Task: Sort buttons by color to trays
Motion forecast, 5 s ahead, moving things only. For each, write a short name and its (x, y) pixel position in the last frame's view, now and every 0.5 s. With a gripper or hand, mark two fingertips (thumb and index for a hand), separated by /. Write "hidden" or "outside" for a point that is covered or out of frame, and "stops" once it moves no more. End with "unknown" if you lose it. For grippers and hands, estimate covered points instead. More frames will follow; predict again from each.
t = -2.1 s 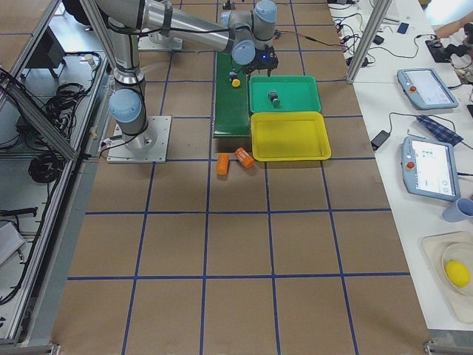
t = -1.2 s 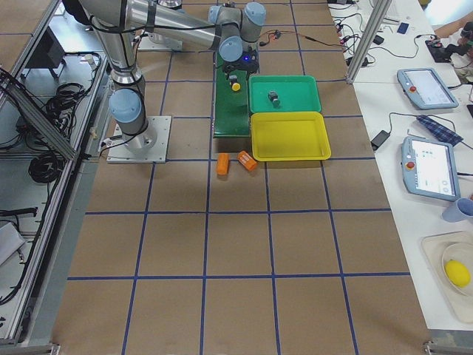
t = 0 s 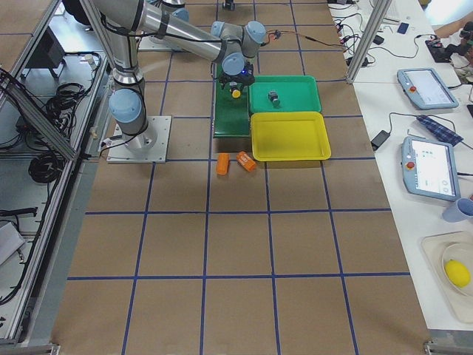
yellow push button: (235, 90) (234, 93) (250, 104) (268, 116) (285, 128) stops
yellow push button: hidden hidden hidden hidden hidden hidden (235, 75) (235, 78) (235, 81) (235, 84) (235, 86)
robot's left gripper: (230, 9)/(228, 12) (230, 9)/(227, 11) (234, 14)/(230, 15) (235, 29)/(230, 29) (233, 36)/(226, 36) (244, 23)/(229, 24) (248, 3)/(237, 8) outside outside stops
robot's right gripper: (239, 91)/(222, 89) (235, 93)/(227, 93) (245, 89)/(238, 90) (271, 102)/(264, 106) (287, 115)/(277, 122) (281, 99)/(266, 109) (251, 80)/(231, 86) (244, 78)/(224, 82) (241, 82)/(221, 86) (239, 84)/(221, 90) (239, 87)/(221, 92)

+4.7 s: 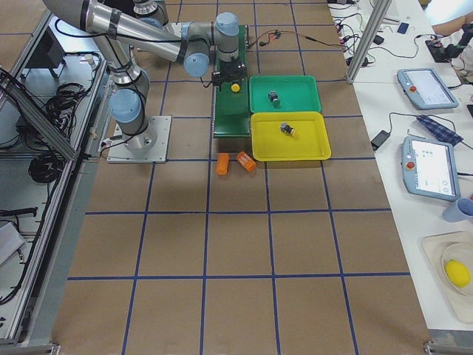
yellow push button: (235, 85) (235, 87) (235, 90) (236, 93) (240, 93) (244, 93) (253, 107) (263, 126) (270, 135) (274, 138) (279, 141)
robot's right gripper: (239, 85)/(221, 90) (239, 88)/(221, 92) (245, 89)/(227, 93) (246, 89)/(228, 94) (247, 93)/(229, 97) (247, 95)/(241, 97) (258, 91)/(251, 93) (276, 115)/(269, 118) (279, 122)/(268, 127) (271, 98)/(253, 107) (247, 78)/(228, 86)

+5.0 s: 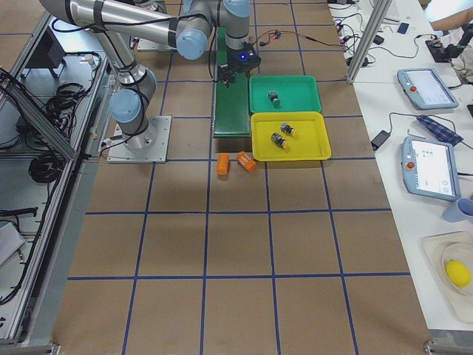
green push button: (231, 76) (231, 79) (231, 81) (231, 83) (231, 86) (231, 89) (232, 91) (236, 92) (240, 92) (245, 90) (253, 91)
human hand: outside (444, 3)/(438, 7) (428, 2)/(422, 5) (414, 2)/(409, 5) (414, 2)/(408, 7) (415, 4)/(409, 11) (421, 9)/(416, 17) (422, 10)/(417, 16) (422, 10)/(418, 15) (427, 8)/(422, 11) (434, 9)/(428, 13)
robot's right gripper: (248, 78)/(229, 86) (238, 84)/(220, 90) (242, 80)/(223, 85) (245, 80)/(227, 85) (241, 85)/(223, 89) (241, 88)/(223, 92) (239, 90)/(222, 94) (238, 93)/(221, 96) (240, 94)/(230, 97) (251, 89)/(244, 91) (278, 87)/(271, 89)

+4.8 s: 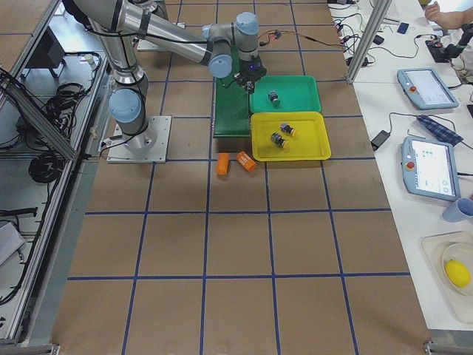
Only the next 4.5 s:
green push button: (250, 87) (258, 98) (265, 107) stops
human hand: (433, 4)/(426, 7) (436, 20)/(431, 23) (438, 35)/(434, 37) (434, 32)/(430, 35) (430, 30)/(425, 33) (414, 28)/(409, 29) (397, 26)/(391, 25) (404, 27)/(398, 26) (414, 28)/(408, 27) (424, 29)/(417, 28)
robot's right gripper: (270, 84)/(263, 87) (279, 91)/(271, 94) (284, 85)/(268, 92) (273, 73)/(259, 83) (248, 61)/(241, 73) (244, 64)/(238, 76) (239, 58)/(235, 71) (237, 53)/(235, 67) stops

